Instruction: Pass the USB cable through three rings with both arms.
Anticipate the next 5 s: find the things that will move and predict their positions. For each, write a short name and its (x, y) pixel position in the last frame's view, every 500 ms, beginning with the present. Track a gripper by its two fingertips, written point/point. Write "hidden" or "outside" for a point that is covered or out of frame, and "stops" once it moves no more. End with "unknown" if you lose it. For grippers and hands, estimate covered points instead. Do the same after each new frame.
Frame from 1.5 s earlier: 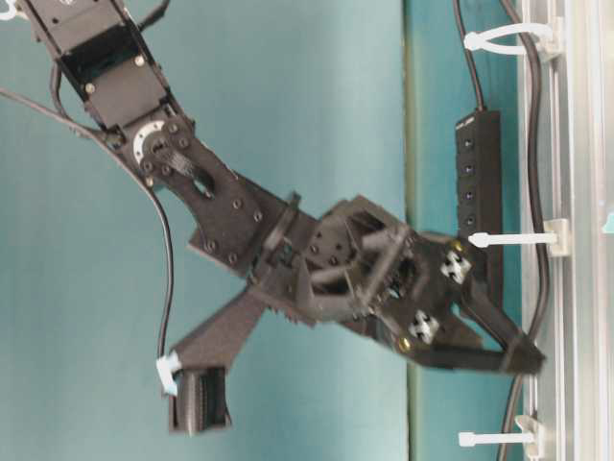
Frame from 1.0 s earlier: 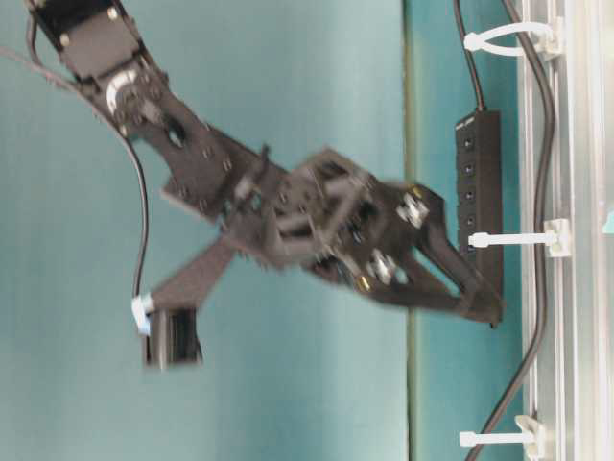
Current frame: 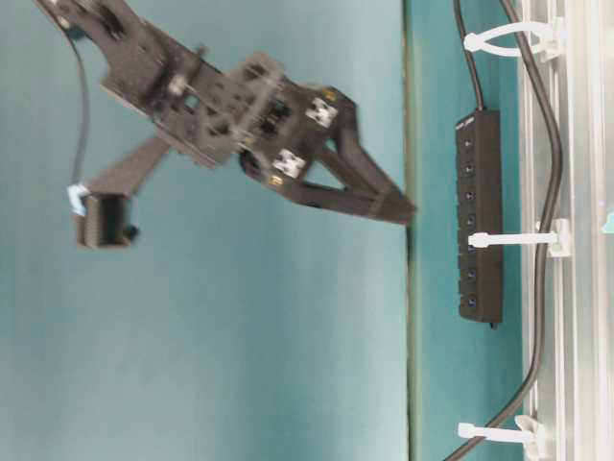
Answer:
black USB cable: (541, 250) (541, 254) (541, 255) (541, 255) (541, 255) (541, 255) (541, 255) (542, 253) (543, 247) (542, 234) (542, 230)
black gripper: (413, 217)/(410, 215) (382, 214)/(380, 214) (372, 211)/(370, 212) (375, 209)/(371, 210) (366, 223)/(363, 224) (377, 226)/(373, 227) (398, 212)/(394, 213) (404, 207)/(400, 209) (410, 203)/(406, 205) (418, 199)/(414, 201) (420, 198)/(416, 201)

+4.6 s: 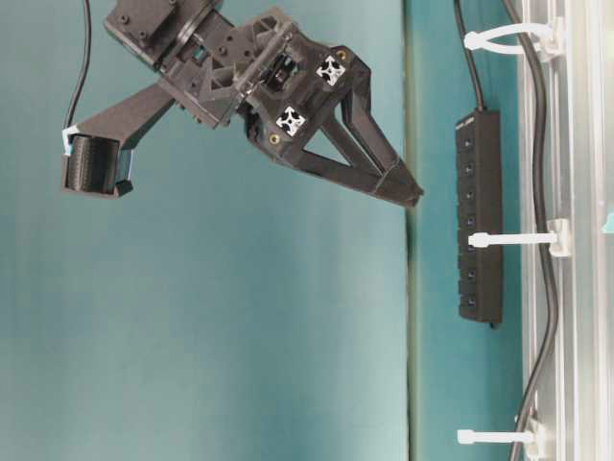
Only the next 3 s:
black gripper: (419, 198)/(415, 201) (420, 198)/(416, 202) (432, 197)/(428, 201) (419, 220)/(413, 223) (422, 217)/(416, 221) (425, 214)/(419, 218) (429, 211)/(423, 215)

